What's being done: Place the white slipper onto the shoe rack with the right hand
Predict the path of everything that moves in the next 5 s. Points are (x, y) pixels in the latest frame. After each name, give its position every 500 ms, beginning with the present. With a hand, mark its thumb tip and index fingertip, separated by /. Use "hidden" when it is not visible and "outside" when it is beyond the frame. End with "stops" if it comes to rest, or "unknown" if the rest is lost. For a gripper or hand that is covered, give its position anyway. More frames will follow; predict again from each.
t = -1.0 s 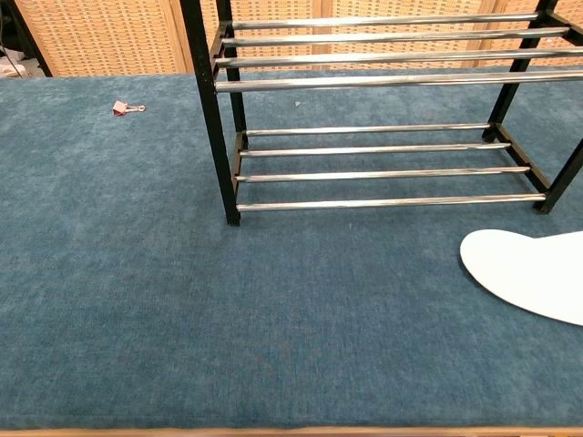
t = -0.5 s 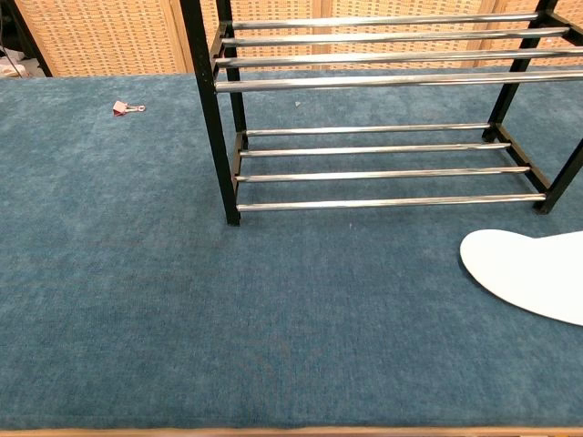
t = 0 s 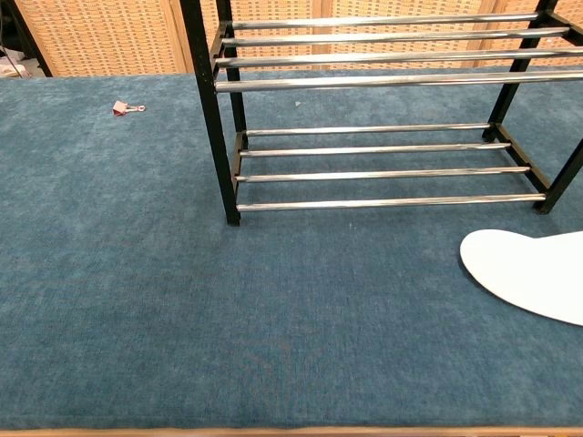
white slipper: (572, 280) (572, 280) (569, 282) (568, 282) (567, 279) (544, 259) (518, 249) (486, 237) (471, 226) (465, 225) (453, 213)
black and white robot hand: outside (581, 266)/(562, 231) (581, 259)/(572, 243) (581, 259)/(578, 245) (581, 257)/(581, 244) (581, 233)/(561, 216) (549, 218)/(532, 199) (505, 202)/(491, 184) (477, 186)/(466, 170) (464, 184)/(457, 168) (455, 173)/(453, 157)

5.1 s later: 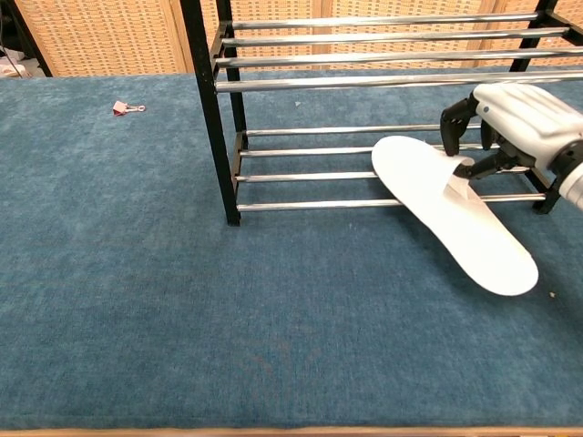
white slipper: (451, 211) (450, 192) (455, 179) (455, 169) stops
black and white robot hand: (454, 170)/(452, 155) (453, 153)/(455, 139) (457, 138)/(463, 126) (461, 131)/(468, 121) (444, 154)/(441, 100) (442, 162)/(438, 105) (446, 177)/(440, 117) (450, 202)/(437, 143) (465, 237)/(436, 181) (532, 266)/(491, 221) outside

